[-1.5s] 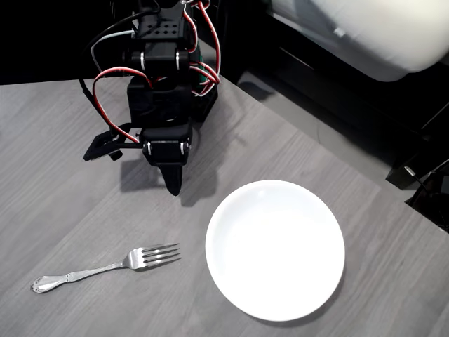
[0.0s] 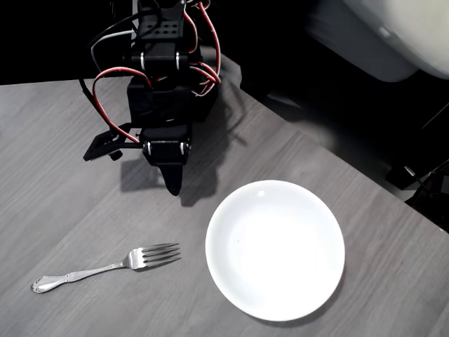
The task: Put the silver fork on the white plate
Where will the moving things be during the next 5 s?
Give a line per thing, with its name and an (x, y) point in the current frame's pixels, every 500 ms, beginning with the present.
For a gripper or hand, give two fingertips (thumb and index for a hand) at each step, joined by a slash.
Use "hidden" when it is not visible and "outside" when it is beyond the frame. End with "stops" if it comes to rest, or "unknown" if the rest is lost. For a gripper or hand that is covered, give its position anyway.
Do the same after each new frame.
silver fork: (107, 268) (107, 268) (107, 268) (107, 268) (107, 268) (107, 268) (107, 268) (106, 268) (103, 267) (117, 264) (165, 259)
human hand: outside outside outside outside outside (366, 41)/(354, 48) (361, 10)/(342, 31) (365, 1)/(347, 17) (374, 5)/(352, 21) (382, 11)/(354, 30) outside
gripper: (176, 192)/(176, 192) (176, 192)/(176, 192) (176, 192)/(176, 192) (172, 195)/(172, 195) (134, 205)/(133, 208) (137, 235)/(137, 258) (135, 249)/(136, 272) (135, 253)/(136, 270) (135, 255)/(135, 265) (126, 251)/(126, 263) (193, 236)/(196, 247)

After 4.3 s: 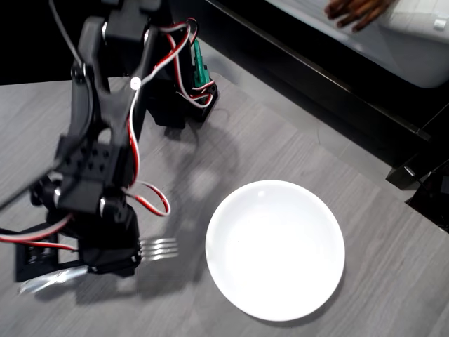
silver fork: (98, 266) (146, 261) (194, 256) (225, 252) (231, 249) (236, 247) stops
human hand: (382, 11)/(354, 30) outside outside outside outside outside (387, 29)/(448, 102) (383, 64)/(448, 119) (361, 120)/(432, 148) (364, 126)/(436, 150) outside
gripper: (130, 252)/(130, 263) (150, 250)/(152, 261) (238, 226)/(243, 236) (250, 230)/(255, 239) (254, 232)/(258, 239) (251, 227)/(263, 249) (187, 201)/(187, 201) (195, 195)/(195, 195) (194, 193)/(194, 193) (179, 192)/(179, 192) (178, 192)/(178, 192)

